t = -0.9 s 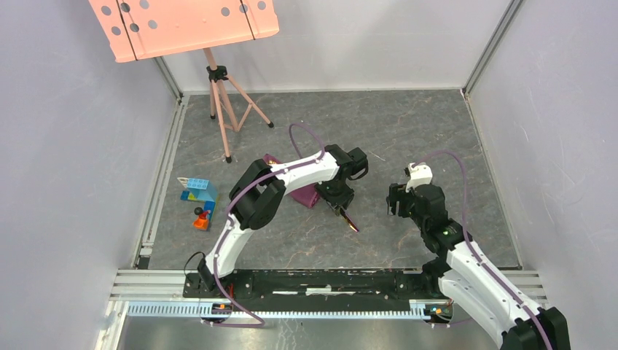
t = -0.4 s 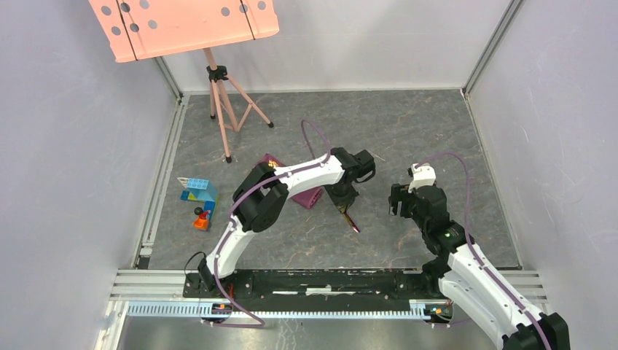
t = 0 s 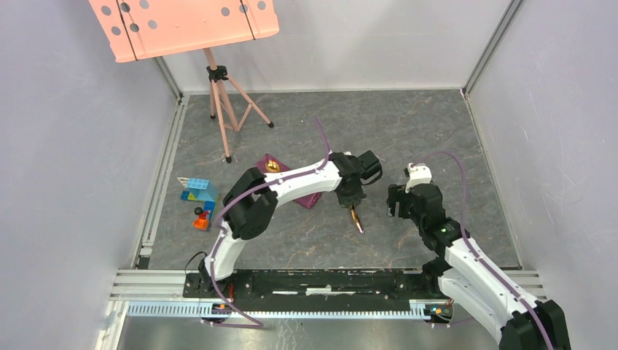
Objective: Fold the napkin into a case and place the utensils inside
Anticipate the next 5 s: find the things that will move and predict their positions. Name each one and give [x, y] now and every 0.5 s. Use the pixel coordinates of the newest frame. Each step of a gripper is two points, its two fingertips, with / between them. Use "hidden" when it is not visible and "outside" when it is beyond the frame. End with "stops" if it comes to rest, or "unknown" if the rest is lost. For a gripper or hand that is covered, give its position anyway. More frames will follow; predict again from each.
gold knife: [355, 219] [318, 195] [277, 181] [273, 179] [274, 180] [274, 180] [274, 180] [274, 180] hidden hidden [274, 180]
robot's left gripper: [353, 206]/[353, 206] [313, 181]/[313, 181] [268, 171]/[268, 171] [263, 170]/[263, 170] [265, 171]/[265, 171] [268, 171]/[268, 171] [274, 178]/[274, 178] [280, 183]/[280, 183] [285, 186]/[285, 186] [282, 189]/[289, 181] [274, 176]/[291, 156]
robot's right gripper: [388, 200]/[410, 197] [358, 204]/[374, 199] [321, 204]/[331, 203] [315, 198]/[323, 199] [311, 196]/[319, 197] [310, 196]/[317, 197] [309, 198]/[315, 198] [309, 199]/[315, 199] [308, 199]/[314, 200] [308, 199]/[313, 199] [305, 200]/[320, 199]

